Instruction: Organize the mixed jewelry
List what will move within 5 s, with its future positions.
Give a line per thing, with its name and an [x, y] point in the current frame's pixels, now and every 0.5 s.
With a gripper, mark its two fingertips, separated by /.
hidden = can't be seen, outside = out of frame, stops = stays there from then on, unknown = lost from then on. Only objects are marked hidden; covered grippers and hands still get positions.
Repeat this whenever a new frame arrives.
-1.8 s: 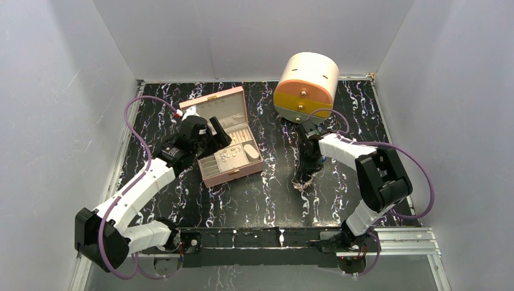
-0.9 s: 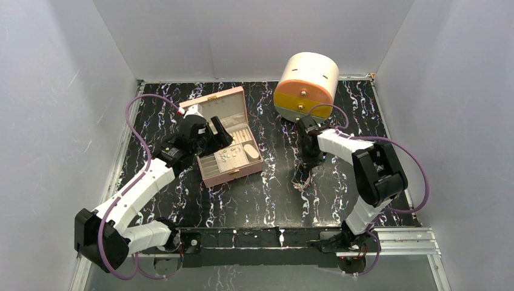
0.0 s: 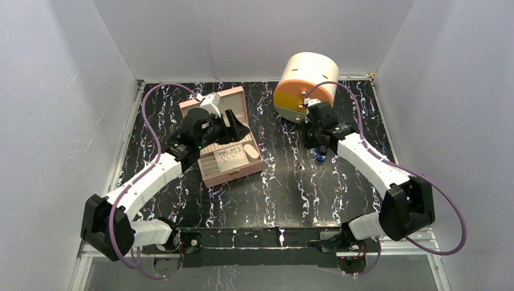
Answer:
thin chain necklace: [303, 162] [293, 153] [284, 139] [275, 124] [274, 123] [269, 120] [263, 115] [244, 117] [227, 120] stops
robot's left gripper: [236, 132]/[249, 130] [244, 125]/[256, 127] [260, 117]/[269, 123] [269, 105]/[275, 112] [275, 109]/[278, 112] [273, 108]/[273, 109] [258, 96]/[259, 97] [228, 104]/[230, 104] [211, 104]/[212, 104] [212, 101]/[214, 101] [221, 98]/[222, 99]
robot's right gripper: [303, 144]/[303, 144] [294, 130]/[294, 130] [283, 108]/[283, 108] [278, 104]/[278, 104] [276, 103]/[276, 103] [276, 103]/[276, 103] [271, 100]/[271, 100] [247, 103]/[247, 103] [233, 104]/[233, 104] [233, 107]/[235, 106] [227, 113]/[233, 109]

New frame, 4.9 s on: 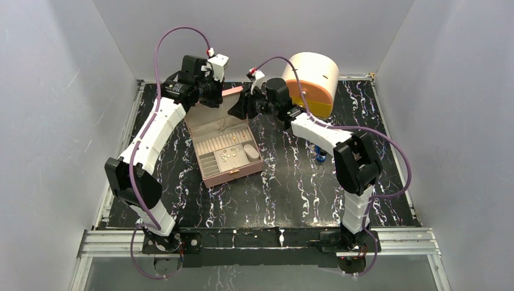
thin chain necklace: [223, 121] [223, 120] [222, 120] [222, 117] [221, 115] [220, 114] [220, 113] [220, 112] [218, 112] [216, 111] [214, 110]
robot's left gripper: [221, 100]/[222, 101] [221, 95]/[223, 96] [221, 97]/[222, 97] [217, 100]/[218, 101] [211, 99]/[212, 100] [209, 100]/[211, 100] [207, 98]/[209, 98] [203, 98]/[206, 97] [198, 95]/[210, 92] [177, 94]/[195, 89] [182, 101]/[202, 103]
robot's right gripper: [229, 111]/[234, 109] [222, 107]/[228, 104] [223, 105]/[223, 105] [226, 101]/[226, 101] [223, 93]/[223, 93] [222, 95]/[222, 95] [219, 93]/[219, 93] [217, 92]/[217, 92] [213, 96]/[213, 96] [206, 92]/[206, 92] [205, 95]/[205, 95]

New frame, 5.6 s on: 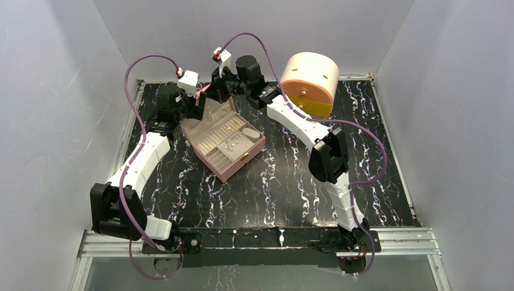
pink jewelry box: [219, 133] [222, 134] [228, 136] [231, 139] [234, 141] stops
thin chain necklace: [214, 111] [216, 111] [221, 112] [225, 113] [228, 116] [229, 118] [230, 119] stops
robot's left gripper: [183, 99]/[202, 105] [196, 99]/[203, 103] [206, 102]/[211, 106] [217, 105]/[220, 110] [204, 89]/[215, 99] [193, 99]/[206, 100] [221, 128]/[228, 129] [222, 123]/[228, 124] [224, 116]/[230, 117] [226, 117]/[229, 117] [229, 118]/[230, 119]
robot's right gripper: [203, 94]/[203, 94] [208, 94]/[208, 94] [217, 98]/[217, 98] [219, 96]/[219, 96] [222, 98]/[222, 98] [225, 104]/[225, 104] [226, 101]/[226, 101] stops

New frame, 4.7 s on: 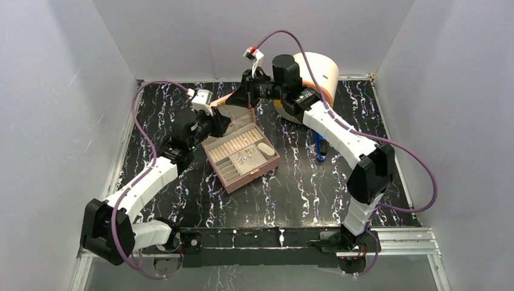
robot's left gripper: [228, 118]/[231, 118] [227, 119]/[228, 119] [222, 110]/[223, 110] [221, 110]/[222, 110] [224, 110]/[225, 109] [221, 108]/[222, 108] [221, 107]/[222, 107] [218, 107]/[221, 105] [218, 107]/[221, 105] [216, 101]/[221, 98] [215, 107]/[224, 103]
robot's right gripper: [226, 101]/[226, 101] [229, 102]/[229, 102] [230, 102]/[230, 102] [235, 94]/[235, 94] [237, 91]/[237, 91] [237, 94]/[237, 94] [239, 92]/[239, 92] [239, 91]/[239, 91] [239, 91]/[239, 91] [238, 91]/[238, 91] [240, 101]/[240, 101]

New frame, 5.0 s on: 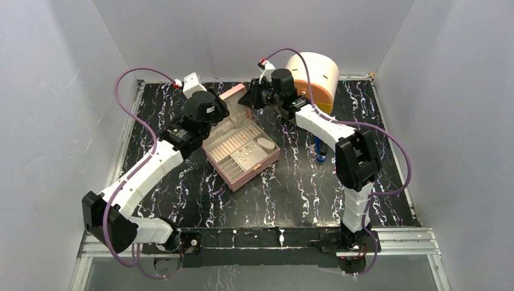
robot's left gripper: [215, 107]/[225, 103] [217, 118]/[231, 119] [222, 125]/[233, 128] [216, 124]/[226, 128] [220, 132]/[228, 136] [224, 135]/[226, 136] stops
robot's right gripper: [239, 101]/[241, 101] [242, 108]/[250, 107] [248, 117]/[255, 118] [248, 116]/[255, 116] [248, 115]/[254, 115] [245, 121]/[252, 120] [238, 130]/[245, 130] [233, 122]/[239, 124] [235, 123]/[235, 123] [231, 118]/[231, 118] [233, 116]/[236, 117]

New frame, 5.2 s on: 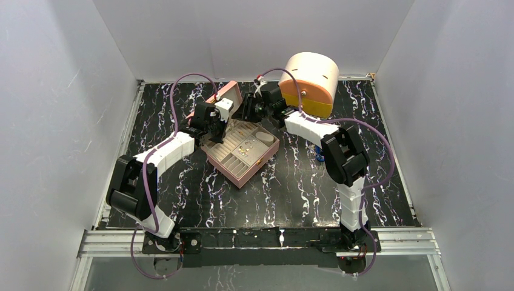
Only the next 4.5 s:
robot's right gripper: [233, 116]/[238, 118] [232, 125]/[239, 126] [230, 121]/[234, 120] [229, 122]/[236, 122] [229, 125]/[230, 125] [224, 116]/[225, 116] [222, 117]/[223, 117] [218, 117]/[220, 117] [219, 117]/[222, 118] [228, 114]/[235, 116]

